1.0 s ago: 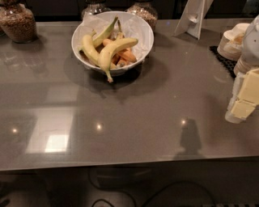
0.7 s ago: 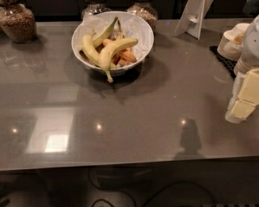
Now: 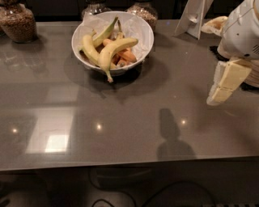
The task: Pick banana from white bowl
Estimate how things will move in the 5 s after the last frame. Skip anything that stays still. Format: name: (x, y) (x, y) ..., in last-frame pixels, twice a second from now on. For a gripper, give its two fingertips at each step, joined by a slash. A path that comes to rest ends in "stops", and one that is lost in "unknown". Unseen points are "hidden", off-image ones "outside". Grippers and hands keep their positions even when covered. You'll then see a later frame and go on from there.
robot gripper with cream fingers: (211, 103)/(202, 29) (188, 82)/(174, 8) (176, 69)/(163, 0) (172, 64)/(156, 0) (154, 55)/(131, 2) (137, 50)/(111, 7) (129, 54)/(106, 15) (120, 57)/(101, 24) (120, 62)/(102, 34) (118, 57)/(107, 40) (119, 56)/(110, 43)

